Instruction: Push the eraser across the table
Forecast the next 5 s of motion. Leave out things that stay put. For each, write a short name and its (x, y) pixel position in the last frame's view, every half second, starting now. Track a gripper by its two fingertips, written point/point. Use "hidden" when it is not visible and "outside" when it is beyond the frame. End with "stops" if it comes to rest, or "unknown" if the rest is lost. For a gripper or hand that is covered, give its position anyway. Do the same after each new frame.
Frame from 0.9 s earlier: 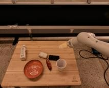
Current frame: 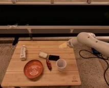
robot's right gripper: (59, 47)/(69, 46) (59, 47)/(69, 46) (59, 47)/(69, 46) (59, 47)/(69, 46) (55, 49)/(64, 46) (53, 53)/(56, 51) (53, 57)/(54, 56) (52, 60)/(53, 60) (52, 62)/(53, 61) (52, 62)/(53, 62) (52, 61)/(52, 61)

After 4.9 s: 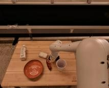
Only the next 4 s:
black rectangular eraser: (54, 58) (55, 56) (56, 54) (58, 52) (59, 50) (61, 49) (63, 47) stops
robot's right gripper: (52, 61)/(52, 61) (52, 59)/(52, 59) (52, 58)/(52, 58) (54, 54)/(54, 54) (55, 51)/(56, 51) (57, 49)/(57, 49) (59, 48)/(59, 48) (60, 47)/(61, 46) (59, 46)/(61, 44)

